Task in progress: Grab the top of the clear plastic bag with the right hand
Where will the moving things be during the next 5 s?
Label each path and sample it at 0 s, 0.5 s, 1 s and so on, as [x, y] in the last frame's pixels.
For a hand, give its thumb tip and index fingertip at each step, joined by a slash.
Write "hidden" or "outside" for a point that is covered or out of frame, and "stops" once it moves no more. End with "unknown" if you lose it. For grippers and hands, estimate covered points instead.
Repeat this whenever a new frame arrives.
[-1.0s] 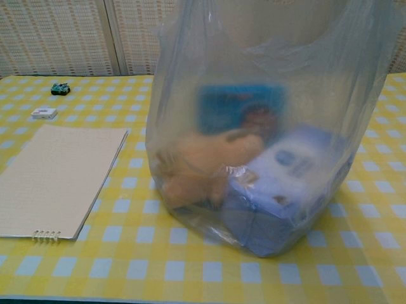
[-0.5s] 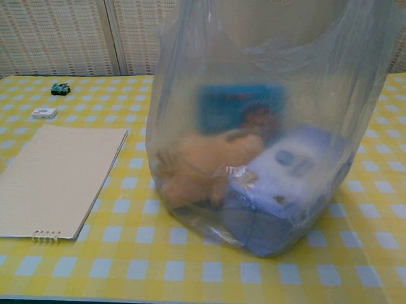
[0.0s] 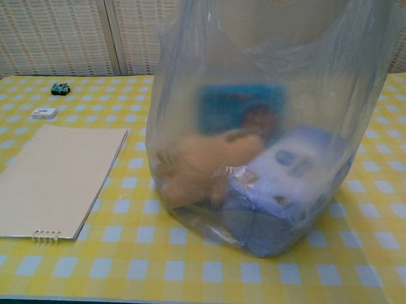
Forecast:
clear plastic bag with items: [265, 120] [265, 120] [265, 120] [263, 120] [262, 120] [259, 121] [255, 124] [253, 128] [250, 131] [247, 128] [252, 126]
black five-fingered robot hand: outside outside outside [403, 13]/[343, 13] [367, 15]/[303, 11] [313, 18]/[261, 11] [253, 16]/[221, 12] [211, 12]/[191, 12] [172, 3]/[158, 8] [167, 0]/[141, 0] [200, 0]/[170, 0]

